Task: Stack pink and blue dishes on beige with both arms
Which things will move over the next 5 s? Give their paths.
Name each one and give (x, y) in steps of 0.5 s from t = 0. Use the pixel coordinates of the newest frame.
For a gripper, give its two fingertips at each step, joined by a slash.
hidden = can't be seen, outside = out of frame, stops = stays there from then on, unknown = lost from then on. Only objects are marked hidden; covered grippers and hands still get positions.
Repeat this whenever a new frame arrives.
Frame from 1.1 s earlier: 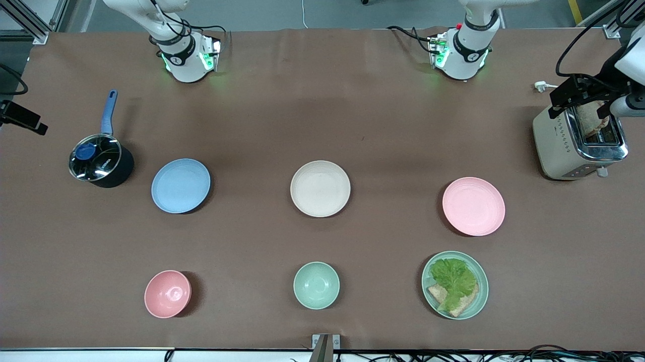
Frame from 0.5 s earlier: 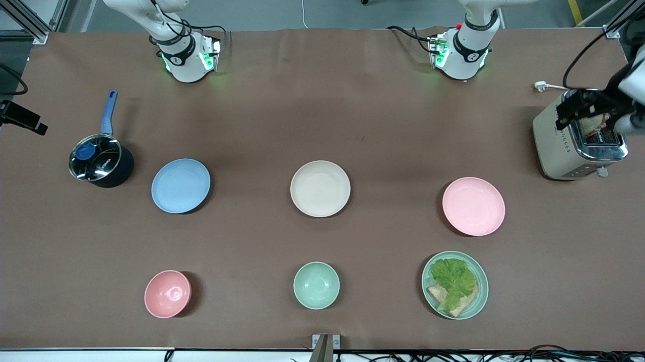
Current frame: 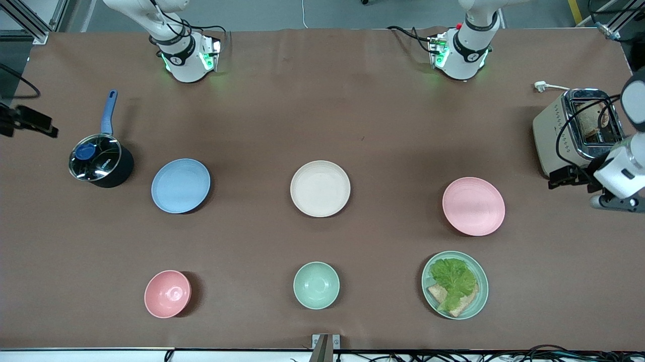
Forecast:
pink plate: (474, 206) (474, 206) (474, 206) (473, 207) (457, 207) (405, 201) (354, 194) (335, 187) (325, 186) stops
blue plate: (180, 186) (180, 186) (180, 186) (180, 186) (179, 185) (173, 183) (167, 180) (174, 176) (215, 178) (259, 181) (297, 180)
robot's left gripper: (552, 185)/(588, 188) (526, 201)/(550, 207) (505, 209)/(520, 213) (496, 211)/(502, 213) (488, 215)/(489, 215) (424, 202)/(425, 202) (373, 191)/(375, 191) (359, 183)/(361, 183) (349, 181)/(360, 180) (380, 202)/(408, 196) (479, 206)/(517, 199)
robot's right gripper: (14, 133)/(55, 134) (82, 182)/(110, 179) (126, 196)/(148, 190) (145, 196)/(164, 187) (154, 195)/(167, 188) (161, 193)/(163, 192) (149, 190)/(150, 189) (139, 182)/(141, 182) (184, 180)/(185, 180) (235, 180)/(237, 180) (282, 175)/(284, 175)

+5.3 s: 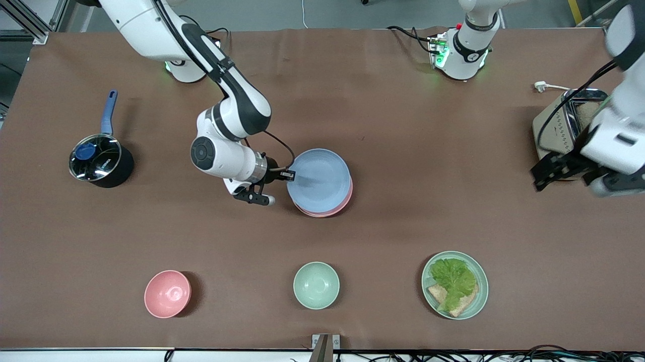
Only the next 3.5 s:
robot's left gripper: (539, 186)/(583, 181) (560, 142)/(610, 139) (563, 122)/(612, 120) (558, 120)/(606, 120) stops
robot's right gripper: (291, 177)/(293, 178) (296, 177)/(298, 178) (292, 177)/(301, 179) (265, 182)/(289, 186) (164, 171)/(195, 177) (53, 155)/(89, 160) (13, 126)/(54, 131) outside/(38, 135)

